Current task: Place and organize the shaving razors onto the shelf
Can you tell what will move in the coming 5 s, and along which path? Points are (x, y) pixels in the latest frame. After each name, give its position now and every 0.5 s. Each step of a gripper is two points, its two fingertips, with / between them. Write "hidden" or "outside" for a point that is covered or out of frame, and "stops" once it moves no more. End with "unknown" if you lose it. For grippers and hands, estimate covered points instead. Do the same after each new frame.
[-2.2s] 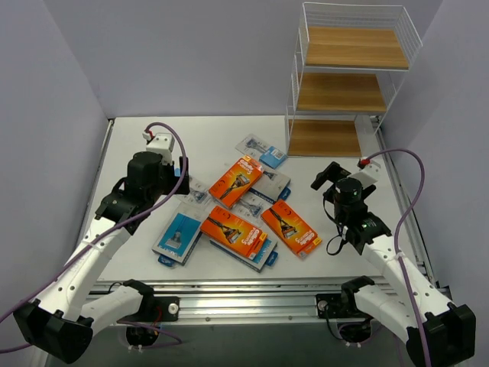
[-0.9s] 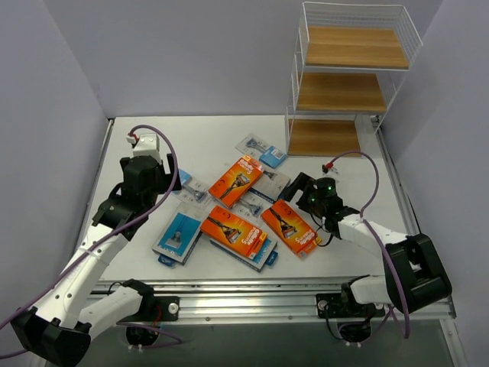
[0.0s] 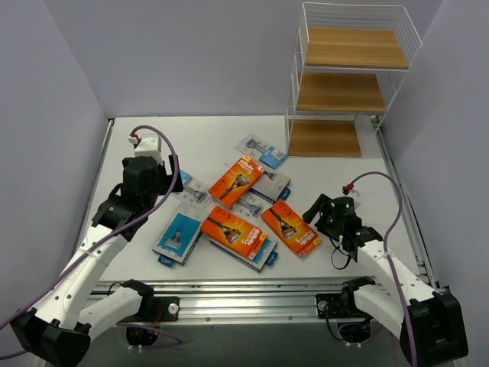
orange razor box: (291, 229) (291, 229) (289, 228) (280, 225) (274, 220) (271, 216) stops
orange razor box: (236, 181) (236, 181) (235, 181) (229, 178) (223, 175) (219, 173) stops
grey razor box with blue tab: (267, 183) (267, 183) (266, 182) (261, 179) (254, 176) (250, 174) stops
clear razor blister pack: (245, 203) (245, 203) (245, 203) (239, 200) (232, 197) (228, 195) stops
clear razor blister pack: (190, 189) (190, 189) (190, 189) (184, 187) (179, 185) (176, 184) stops
robot's left gripper: (149, 175)/(178, 173) (149, 174)/(178, 173) (150, 175)/(179, 173) (152, 175)/(180, 174) (152, 175)/(180, 174) (154, 175)/(182, 174) (156, 175)/(184, 175) (157, 175)/(185, 176) (159, 175)/(187, 176) stops
robot's right gripper: (304, 215)/(323, 227) (306, 225)/(325, 237) (301, 231)/(319, 243) (297, 235)/(310, 244) (295, 230)/(298, 233) (289, 217)/(296, 221) (295, 212)/(305, 217) (293, 231)/(302, 237) (291, 233)/(297, 238) (289, 231)/(294, 235) (289, 231)/(291, 233)

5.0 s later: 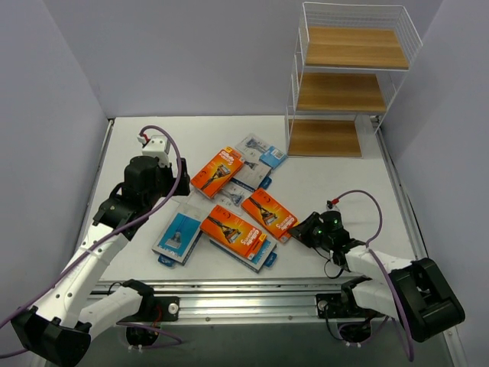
orange razor box: (270, 216) (270, 213) (267, 192) (276, 158) (291, 110) (307, 62) (356, 45) (377, 38) (378, 43) (372, 50) (370, 50)
robot's right gripper: (289, 231)/(291, 233) (289, 227)/(290, 228) (284, 195)/(286, 196) (282, 159)/(283, 160) (291, 108)/(293, 108) (315, 66)/(317, 67) (366, 43)/(366, 45) (390, 37)/(390, 38) (387, 47)/(387, 49) (383, 65)/(383, 68) (377, 71)/(377, 74)

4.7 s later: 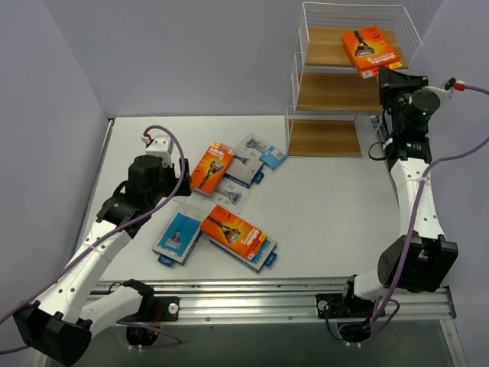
orange razor box: (371, 51) (369, 48) (372, 46) (377, 44) (384, 45) (388, 44) stops
robot's left gripper: (163, 177)/(190, 178) (166, 178)/(193, 180) (167, 179)/(194, 181) (167, 179)/(194, 181) (168, 179)/(194, 181) (169, 180)/(195, 182) (170, 181)/(196, 183) stops
robot's right gripper: (381, 67)/(381, 70) (379, 66)/(379, 69) (381, 64)/(381, 66) (385, 63)/(385, 65) (391, 63)/(391, 66) (395, 62)/(394, 65) (395, 61)/(394, 63) (395, 59)/(394, 61) (397, 55)/(395, 61) (399, 49)/(395, 61) (400, 48)/(395, 65)

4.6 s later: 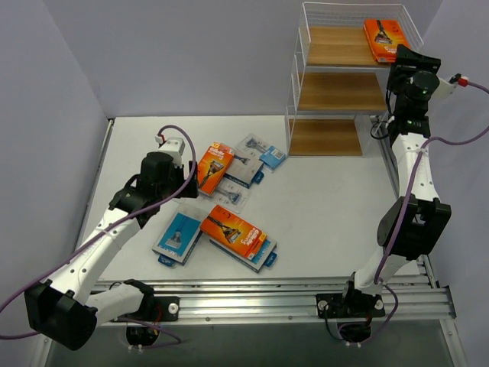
robot's left gripper: (172, 181)/(198, 184) (174, 182)/(199, 184) (173, 181)/(199, 184) (163, 179)/(190, 182) (161, 179)/(188, 181) (160, 178)/(187, 181) (160, 178)/(187, 180) (160, 178)/(188, 180) stops
robot's right gripper: (400, 47)/(395, 61) (398, 52)/(393, 70) (389, 76)/(390, 93) (312, 146)/(321, 152) (285, 203)/(292, 206) (267, 228)/(272, 229) (257, 243)/(262, 245) (256, 245)/(261, 248) stops

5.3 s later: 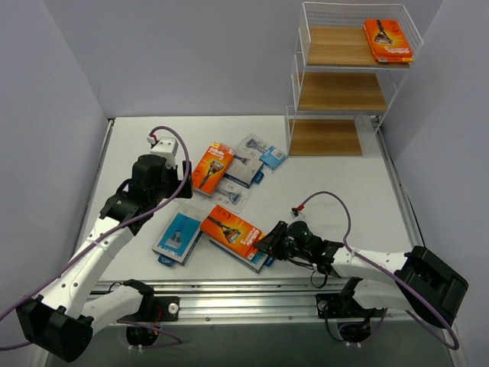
orange razor box: (233, 232) (232, 231) (232, 231) (228, 226) (226, 209) (258, 175) (298, 121) (331, 90) (351, 67) (360, 51) (352, 42)
robot's right gripper: (254, 245)/(258, 248) (254, 244)/(257, 246) (255, 243)/(256, 244) (250, 234)/(252, 235) (241, 210)/(243, 211) (262, 173)/(264, 174) (305, 114)/(307, 115) (334, 93)/(335, 95) (352, 68)/(354, 70) (359, 51)/(361, 53) (355, 44)/(356, 46)

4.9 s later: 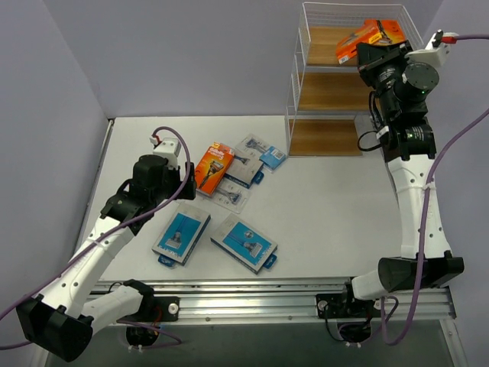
orange razor box: (358, 42) (342, 44) (343, 46) (343, 49) (345, 50) (348, 51) (352, 50) (356, 47) (356, 47) (355, 45) (354, 43)
robot's right gripper: (359, 44)/(361, 46) (345, 50)/(346, 52) (344, 66)/(344, 68) (350, 67)/(350, 70) (353, 68)/(352, 70) (354, 70)/(354, 72) (357, 70)/(357, 72) (362, 68)/(362, 71) (362, 65)/(361, 67) (361, 63)/(361, 65) (361, 60)/(360, 62)

